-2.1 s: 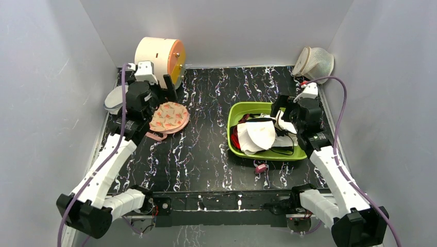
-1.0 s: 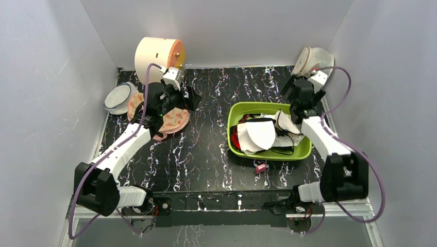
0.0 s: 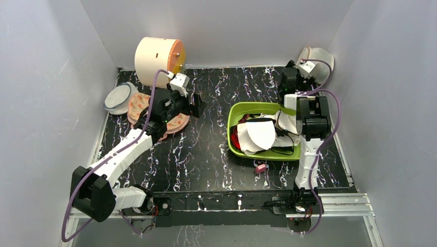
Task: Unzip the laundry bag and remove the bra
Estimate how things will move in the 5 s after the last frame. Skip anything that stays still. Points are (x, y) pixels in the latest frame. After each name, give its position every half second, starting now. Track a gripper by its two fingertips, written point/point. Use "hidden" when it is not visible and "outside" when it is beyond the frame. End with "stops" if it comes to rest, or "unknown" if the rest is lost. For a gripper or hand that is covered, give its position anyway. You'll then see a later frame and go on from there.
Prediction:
white mesh laundry bag: (314, 64) (313, 64) (297, 65) (249, 80) (214, 112) (207, 128) stops
robot's left gripper: (190, 96)/(207, 103) (192, 100)/(209, 107) (192, 100)/(209, 106) (190, 98)/(207, 105) (185, 93)/(203, 101) (198, 115)/(213, 130) (200, 127)/(211, 139) (197, 122)/(209, 133) (199, 121)/(214, 135) (222, 115)/(234, 129) (217, 122)/(223, 129)
robot's right gripper: (296, 68)/(309, 79) (298, 67)/(306, 74) (283, 68)/(283, 69) (237, 79)/(237, 79) (212, 122)/(212, 122) (213, 129)/(213, 129) (213, 129)/(214, 131) (217, 127)/(225, 130) (243, 118)/(258, 118) (250, 113)/(266, 113) (253, 110)/(270, 110)

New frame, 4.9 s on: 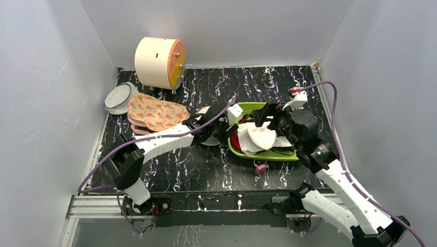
white mesh laundry bag: (210, 126) (211, 127) (212, 132) stops
robot's left gripper: (217, 122)/(226, 133) (214, 121)/(217, 123) (213, 118)/(214, 118) (215, 120)/(215, 120) (216, 120)/(216, 121) (216, 120)/(216, 121) (216, 120)/(216, 121) (215, 120)/(215, 121) (211, 119)/(211, 119) (205, 114)/(216, 125) (208, 116)/(217, 125)
robot's right gripper: (253, 111)/(271, 111) (243, 116)/(259, 113) (229, 123)/(231, 122) (219, 121)/(221, 120) (219, 119)/(221, 118) (218, 118)/(221, 117) (219, 118)/(220, 118) (224, 115)/(224, 115) (229, 113)/(229, 113) (223, 116)/(223, 116) (217, 122)/(217, 122)

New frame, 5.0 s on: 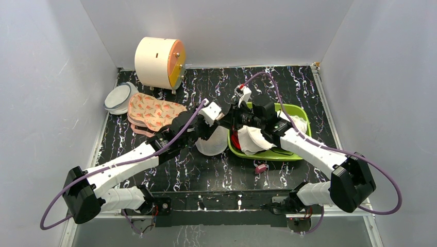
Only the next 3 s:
robot's left gripper: (208, 116)/(215, 123) (211, 119)/(211, 119) (206, 117)/(206, 117) (206, 118)/(206, 118) (205, 117)/(213, 125) stops
robot's right gripper: (217, 122)/(217, 122) (220, 121)/(220, 121) (226, 118)/(226, 118) (229, 121)/(229, 121) (222, 126)/(222, 126) (216, 128)/(216, 128) (220, 123)/(220, 123)

